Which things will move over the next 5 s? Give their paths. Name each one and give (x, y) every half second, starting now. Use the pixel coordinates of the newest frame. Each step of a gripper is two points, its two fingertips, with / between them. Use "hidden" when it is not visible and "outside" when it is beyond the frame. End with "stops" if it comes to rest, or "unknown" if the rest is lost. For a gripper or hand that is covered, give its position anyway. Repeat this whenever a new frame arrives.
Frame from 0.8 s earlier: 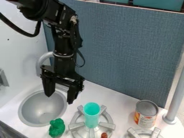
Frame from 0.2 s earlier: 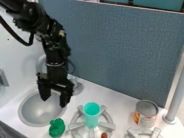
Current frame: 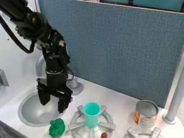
green toy broccoli: (57, 128) (57, 128) (57, 128) (55, 129) (52, 131) (73, 108) (112, 124) (133, 136) (140, 137) (147, 137) (152, 137)
black robot gripper: (44, 105)/(60, 113) (41, 113)/(56, 120) (40, 121)/(55, 127) (43, 125)/(55, 130) (45, 129)/(52, 132) (66, 105)/(75, 110) (104, 122)/(113, 127) (126, 137)/(135, 137) (133, 137)/(146, 137) (139, 137)/(157, 137) (143, 137)/(164, 137)

